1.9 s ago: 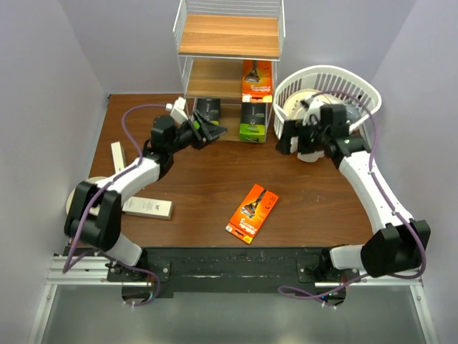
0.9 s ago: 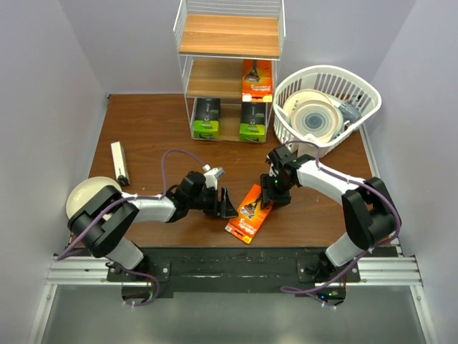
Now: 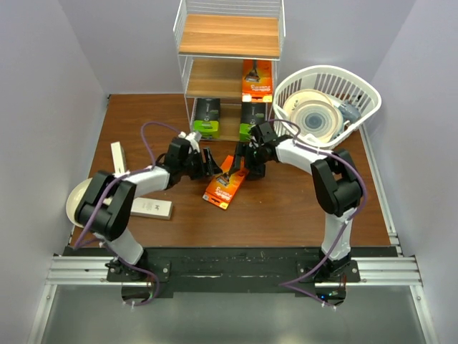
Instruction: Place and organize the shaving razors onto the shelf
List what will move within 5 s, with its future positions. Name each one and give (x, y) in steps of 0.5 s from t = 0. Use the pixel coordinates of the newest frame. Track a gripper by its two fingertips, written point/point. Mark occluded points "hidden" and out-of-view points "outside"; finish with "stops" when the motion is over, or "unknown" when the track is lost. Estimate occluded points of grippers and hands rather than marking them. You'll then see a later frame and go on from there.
orange razor pack: (225, 182) (225, 182) (225, 180) (229, 177) (229, 172) (226, 166) (226, 168) (225, 166) (219, 141) (211, 109) (204, 92)
robot's left gripper: (209, 174)/(221, 171) (195, 194)/(205, 192) (208, 196)/(211, 195) (216, 191)/(216, 191) (219, 187)/(219, 187) (216, 188)/(221, 184) (218, 187)/(223, 180) (219, 182)/(220, 179) (206, 164)/(207, 162) (201, 121)/(201, 119) (197, 108)/(197, 105)
robot's right gripper: (230, 173)/(246, 178) (230, 184)/(246, 190) (222, 183)/(237, 190) (226, 185)/(241, 192) (230, 178)/(238, 183) (232, 173)/(235, 175) (232, 175)/(235, 178) (232, 174)/(237, 177) (247, 159)/(257, 165) (251, 166)/(262, 171) (253, 170)/(265, 174)

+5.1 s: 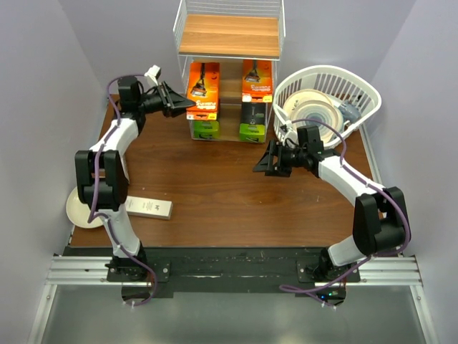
orange razor pack: (203, 90) (200, 89) (200, 89) (200, 89) (200, 89) (200, 89) (203, 83) (205, 78) stops
robot's left gripper: (194, 106)/(195, 104) (190, 104)/(191, 99) (188, 105)/(190, 93) (171, 118)/(173, 104) (191, 121)/(191, 121) (190, 119)/(190, 119) (194, 107)/(194, 107) (198, 104)/(198, 104) (169, 115)/(170, 114) (166, 130)/(175, 123) (176, 102)/(178, 95)
robot's right gripper: (254, 170)/(265, 174) (254, 171)/(266, 175) (254, 171)/(266, 175) (256, 172)/(268, 176) (261, 172)/(273, 177) (265, 175)/(277, 180) (269, 175)/(281, 181) (269, 173)/(281, 178) (251, 133)/(257, 132) (225, 121)/(231, 118) (237, 145)/(245, 139)

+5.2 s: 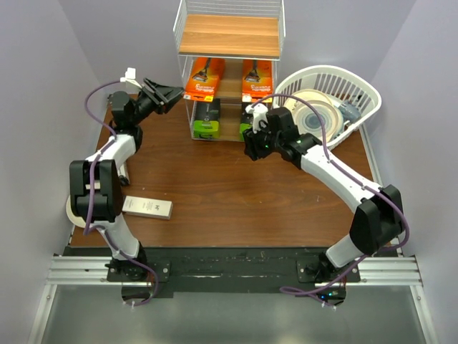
robot's left gripper: (181, 96)/(183, 89) (186, 97)/(187, 94) (191, 98)/(191, 98) (186, 98)/(186, 98) (186, 98)/(186, 98) (186, 98)/(186, 98) (186, 96)/(186, 96) (185, 96)/(186, 93) (169, 121)/(175, 114) (130, 165)/(141, 148) (120, 162)/(131, 145)
robot's right gripper: (246, 152)/(254, 146) (254, 152)/(262, 147) (257, 152)/(265, 148) (256, 153)/(264, 148) (256, 153)/(264, 149) (253, 153)/(261, 149) (250, 151)/(258, 147) (249, 151)/(257, 147) (242, 156)/(253, 148) (189, 209)/(196, 187) (165, 223)/(172, 199)

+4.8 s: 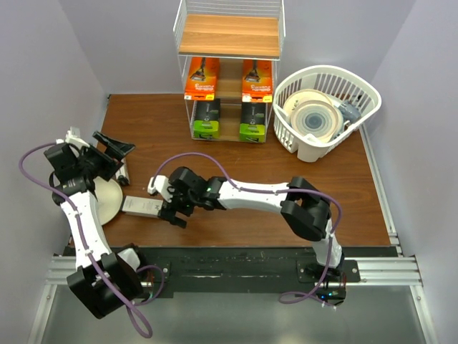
white razor box: (147, 207) (147, 208) (147, 208) (149, 209) (160, 208) (190, 207) (198, 205) (199, 203) (200, 202) (213, 206) (213, 204)
robot's left gripper: (122, 163)/(133, 146) (117, 160)/(127, 143) (120, 163)/(127, 146) (121, 163)/(127, 145) (117, 165)/(125, 151) (145, 190)/(145, 190) (168, 200)/(168, 200) (178, 198)/(178, 198) (179, 194)/(179, 194) (181, 192)/(181, 192) (167, 185)/(167, 185)
robot's right gripper: (172, 222)/(179, 199) (161, 224)/(168, 201) (164, 226)/(169, 208) (159, 221)/(163, 208) (181, 217)/(184, 203) (212, 216)/(215, 203) (212, 217)/(215, 204) (215, 217)/(218, 204) (213, 214)/(217, 202) (205, 213)/(211, 194) (212, 212)/(218, 193)

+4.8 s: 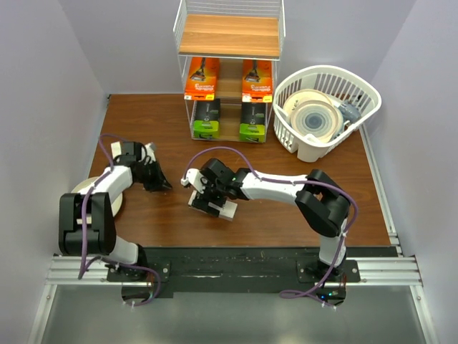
white razor box: (213, 206) (215, 201) (209, 102) (232, 30) (250, 36) (257, 39) (257, 39) (257, 38) (258, 38) (258, 37) (261, 36)
robot's left gripper: (171, 187)/(171, 187) (160, 181)/(160, 181) (157, 179)/(157, 179) (158, 181)/(158, 181) (160, 184)/(160, 184) (161, 183)/(161, 183) (162, 179)/(162, 179) (162, 178)/(162, 178) stops
robot's right gripper: (208, 211)/(215, 191) (219, 210)/(224, 196) (204, 114)/(215, 101) (231, 41)/(249, 34) (245, 32)/(268, 30) (242, 28)/(269, 27) (252, 56)/(279, 31) (253, 71)/(269, 41) (254, 66)/(263, 46) (254, 61)/(258, 49) (249, 57)/(252, 48)

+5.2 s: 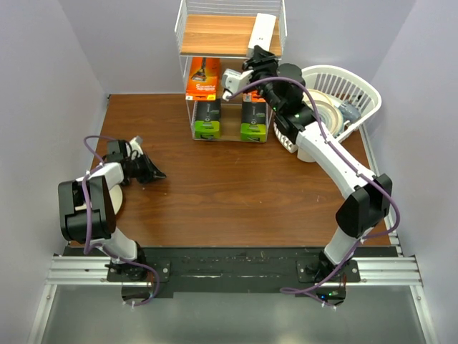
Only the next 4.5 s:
robot's right gripper: (252, 56)/(255, 47) (260, 59)/(262, 48) (258, 58)/(261, 48) (255, 62)/(260, 43) (259, 78)/(268, 51) (256, 80)/(263, 60) (262, 70)/(262, 70) (258, 67)/(258, 67) (254, 62)/(254, 62) (266, 57)/(266, 57)

